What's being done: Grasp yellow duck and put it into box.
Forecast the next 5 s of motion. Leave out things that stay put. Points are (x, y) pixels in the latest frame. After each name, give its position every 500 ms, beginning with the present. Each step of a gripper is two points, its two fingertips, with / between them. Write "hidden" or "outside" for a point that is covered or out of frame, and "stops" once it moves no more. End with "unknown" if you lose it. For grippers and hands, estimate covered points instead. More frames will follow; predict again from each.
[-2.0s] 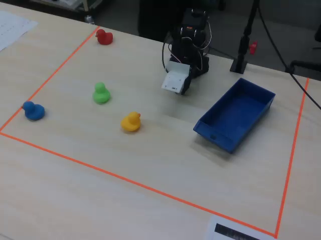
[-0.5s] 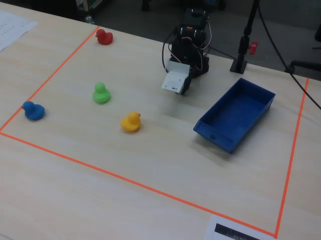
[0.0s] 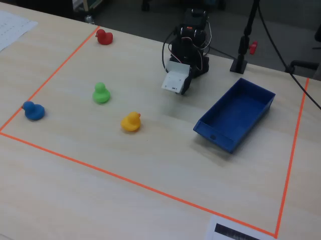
yellow duck: (131, 122) (131, 122) (131, 122) (131, 122) (131, 122) (131, 122) (131, 122) (129, 121) (130, 113) (172, 91) (226, 75)
gripper: (178, 94)/(180, 94) (178, 94)/(180, 94) (178, 94)/(180, 94) (182, 94)/(182, 95) (177, 97)/(177, 97) (146, 102)/(153, 104) (126, 113)/(134, 120) (124, 117)/(133, 125) (121, 115)/(123, 117) (168, 92)/(171, 93) (223, 75)/(226, 75)

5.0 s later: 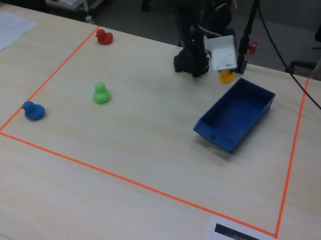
yellow duck: (226, 75) (249, 102) (250, 108) stops
gripper: (223, 75)/(226, 75) (246, 101)/(250, 101) (241, 106)/(258, 106) (185, 96)/(185, 96) (177, 92)/(177, 92) (178, 94)/(178, 94) (178, 95)/(181, 95) stops

